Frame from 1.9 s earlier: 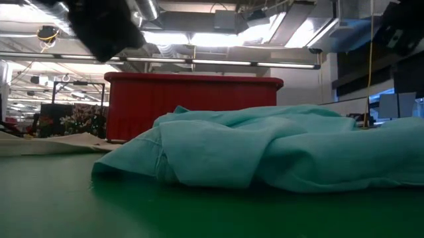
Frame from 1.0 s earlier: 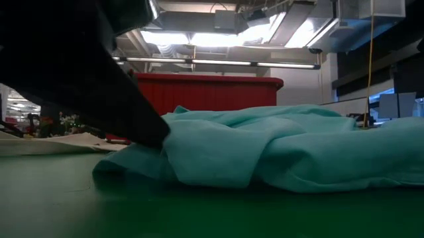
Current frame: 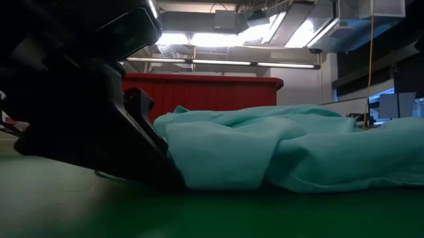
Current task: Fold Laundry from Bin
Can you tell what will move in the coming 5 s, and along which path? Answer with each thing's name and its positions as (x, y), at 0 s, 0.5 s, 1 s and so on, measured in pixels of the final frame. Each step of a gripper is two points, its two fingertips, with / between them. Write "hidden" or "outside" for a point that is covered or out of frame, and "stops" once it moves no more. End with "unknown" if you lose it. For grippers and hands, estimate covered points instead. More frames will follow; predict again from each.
teal cloth garment: (280, 149) (252, 131) (218, 117) (212, 131) (210, 136) (211, 128) (218, 136) (227, 158) (235, 175) stops
left gripper: (183, 189)/(171, 157) (106, 82)/(112, 77) (35, 28)/(41, 30) (4, 58)/(11, 56) (3, 59)/(10, 57) outside outside outside (32, 105)/(35, 110) (143, 118)/(146, 110) (159, 117)/(163, 112)

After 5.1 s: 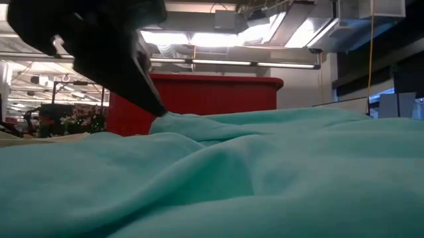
teal cloth garment: (235, 175) (235, 175) (235, 175) (235, 175) (235, 175) (235, 175) (235, 175) (235, 174) (231, 172) (229, 167) (229, 167)
left gripper: (162, 116)/(166, 112) (139, 125)/(147, 118) (133, 143)/(143, 135) (130, 148)/(141, 140) (127, 149)/(139, 141) (133, 150)/(145, 141) (143, 149)/(154, 140) (150, 147)/(159, 139) (131, 149)/(140, 143) (117, 154)/(123, 149) (119, 148)/(125, 143)

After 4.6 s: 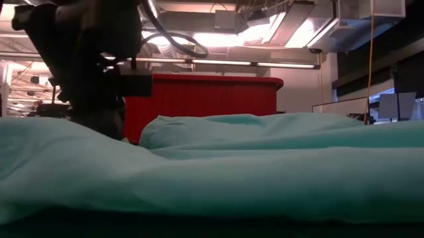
left gripper: (115, 155)/(121, 150) (119, 147)/(125, 141) (113, 128)/(122, 120) (104, 71)/(136, 63) (91, 59)/(127, 52) (44, 117)/(88, 115) (3, 141)/(93, 144) (7, 152)/(93, 148) (20, 152)/(97, 149) (34, 152)/(102, 150) (37, 152)/(103, 150)

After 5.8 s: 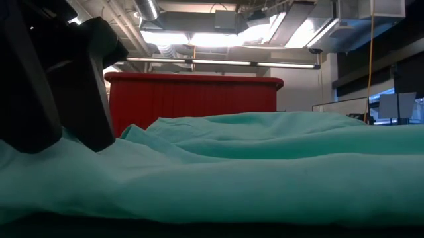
teal cloth garment: (229, 167) (229, 167) (229, 167) (232, 169) (234, 171) (237, 173) (235, 160) (221, 98) (222, 81) (241, 89) (269, 101)
left gripper: (38, 151)/(103, 149) (38, 151)/(103, 149) (38, 151)/(103, 149) (50, 84)/(109, 114) (49, 133)/(95, 137) (48, 182)/(80, 161) (48, 221)/(69, 180) outside outside outside (166, 32)/(171, 29)

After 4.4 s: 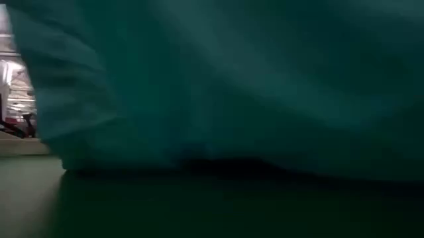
teal cloth garment: (235, 87) (265, 98) (286, 113) (297, 123) (299, 129) (299, 134) (299, 136) stops
left gripper: outside (160, 27)/(165, 24) (189, 49)/(194, 47) (205, 71)/(209, 69) (211, 88)/(215, 86) (210, 86)/(215, 83) (215, 82)/(220, 79) (228, 76)/(232, 73) (235, 68)/(238, 65) (236, 64)/(239, 61) (235, 63)/(239, 60)
right gripper: outside outside (409, 83)/(404, 81) (405, 91)/(401, 89) (402, 102)/(398, 99) (407, 103)/(400, 98) (399, 103)/(387, 91) (362, 102)/(354, 91) (333, 108)/(327, 101) (324, 110)/(319, 106) (324, 99)/(319, 94)

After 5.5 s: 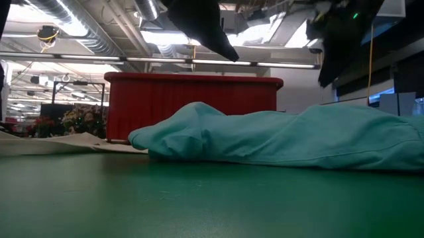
teal cloth garment: (299, 138) (299, 138) (299, 139) (295, 140) (291, 140) (289, 140) (288, 139) (289, 140) (291, 139) (293, 135) (295, 132)
left gripper: (234, 61)/(238, 58) (199, 80)/(204, 77) (172, 128)/(180, 125) (151, 159)/(159, 155) (141, 155)/(149, 152) (136, 144)/(144, 140) (142, 147)/(153, 139) (151, 159)/(163, 146) (156, 155)/(166, 144) (165, 128)/(172, 121) (170, 112)/(176, 106)
right gripper: (323, 87)/(320, 83) (349, 75)/(344, 71) (408, 130)/(389, 116) (423, 151)/(415, 138) outside outside outside outside outside outside outside

